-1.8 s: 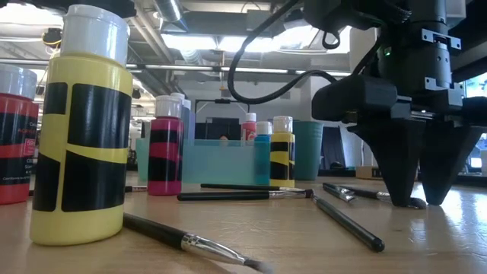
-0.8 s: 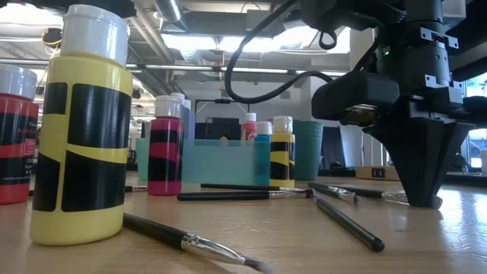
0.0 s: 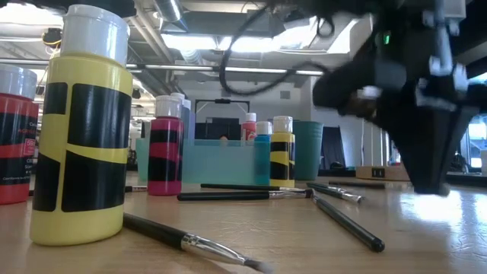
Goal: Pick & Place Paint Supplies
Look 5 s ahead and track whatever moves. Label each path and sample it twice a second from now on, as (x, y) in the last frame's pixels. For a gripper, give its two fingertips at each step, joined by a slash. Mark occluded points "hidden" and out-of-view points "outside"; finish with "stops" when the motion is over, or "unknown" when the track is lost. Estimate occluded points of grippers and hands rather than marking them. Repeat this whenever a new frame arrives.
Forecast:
black paintbrush with silver ferrule: (382, 186) (348, 105) (313, 35) hidden hidden hidden hidden hidden hidden hidden hidden
robot's left gripper: (138, 13)/(136, 8) (138, 12)/(136, 9) outside/(134, 0) outside outside outside outside outside outside outside outside
robot's right gripper: (423, 194)/(423, 194) (405, 96)/(405, 96) (334, 41)/(334, 41) outside outside outside outside outside outside outside outside

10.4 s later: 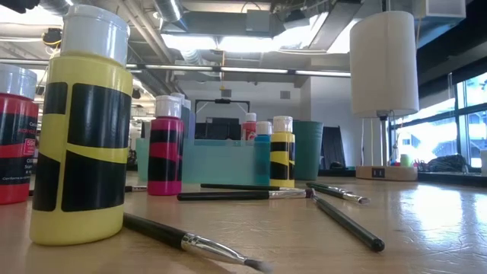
black paintbrush with silver ferrule: hidden hidden hidden hidden hidden hidden hidden (364, 39) (355, 70) (330, 85) (286, 58)
robot's right gripper: outside outside outside outside outside outside outside (352, 8)/(353, 8) (347, 38)/(348, 38) (306, 58)/(307, 59) (274, 24)/(275, 24)

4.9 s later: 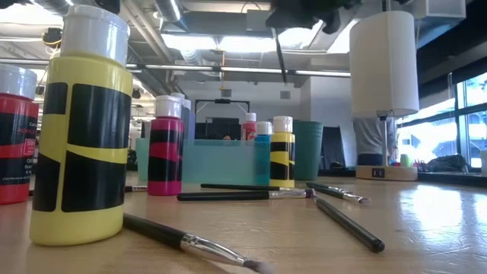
black paintbrush with silver ferrule: (279, 53) (312, 75) (314, 81) (313, 89) (308, 100) (303, 111) (304, 123) (304, 130) hidden hidden hidden
robot's left gripper: outside outside outside outside outside outside outside (151, 1)/outside (152, 3)/outside (151, 2)/outside outside
robot's right gripper: (268, 24)/(269, 25) (306, 50)/(306, 51) (317, 51)/(318, 52) (310, 64)/(310, 65) (302, 79)/(303, 79) (297, 91)/(298, 91) (295, 102)/(296, 102) (294, 103)/(295, 104) (293, 103)/(297, 104) (287, 84)/(295, 90) (270, 36)/(271, 48)

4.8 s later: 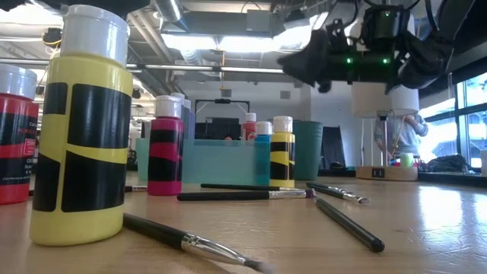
robot's left gripper: (150, 1)/outside outside outside (143, 2)/outside (141, 1)/outside (141, 2)/outside (138, 11)/outside (138, 11)/outside (137, 11)/outside (135, 9)/outside (132, 8)/outside
robot's right gripper: (276, 62)/(282, 71) outside/(266, 10) outside outside (363, 7)/(364, 45) (366, 114)/(375, 131) (358, 149)/(374, 151) (351, 163)/(373, 165) (346, 182)/(369, 181) (343, 195)/(368, 192) (348, 210)/(373, 205)

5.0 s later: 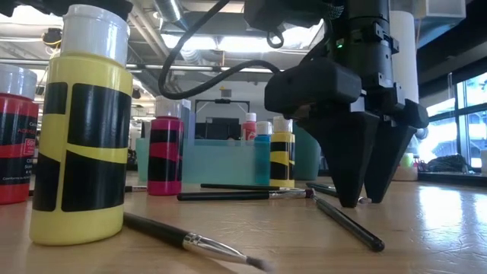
black paintbrush with silver ferrule: (338, 193) (335, 193) (332, 193) (329, 193) (338, 185) (342, 142) (310, 88) (260, 54) (211, 21) (190, 23) (175, 21)
robot's left gripper: (132, 8)/outside (132, 8)/outside (132, 8)/outside (132, 8)/outside (132, 8)/outside (129, 6)/outside outside outside outside/(128, 10) outside/(140, 27) (152, 10)/(145, 40)
robot's right gripper: (348, 210)/(373, 205) (353, 211)/(371, 207) (356, 210)/(364, 208) (358, 208)/(358, 208) (364, 204)/(364, 204) (375, 144)/(375, 144) (351, 59)/(352, 59) (266, 34)/(266, 34) (206, 28)/(206, 28) (198, 22)/(198, 22) (188, 14)/(188, 14)

